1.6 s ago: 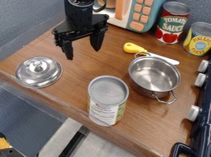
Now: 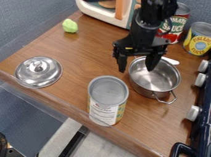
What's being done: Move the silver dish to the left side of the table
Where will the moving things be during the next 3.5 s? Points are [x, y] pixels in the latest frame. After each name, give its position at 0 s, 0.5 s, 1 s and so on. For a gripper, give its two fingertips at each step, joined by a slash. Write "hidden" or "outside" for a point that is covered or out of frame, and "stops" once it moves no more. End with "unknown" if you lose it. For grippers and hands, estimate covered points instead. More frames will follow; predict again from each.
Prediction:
silver pot: [154, 77] [158, 77] [160, 72] [142, 46] [94, 30] [66, 32] [57, 41] [57, 42]
black robot gripper: [122, 72]/[149, 70] [131, 78]/[142, 78] [137, 71]/[144, 69] [118, 48]/[125, 45] [72, 34]/[77, 31] [46, 39]/[51, 35] [39, 50]/[45, 46] [36, 54]/[49, 48]

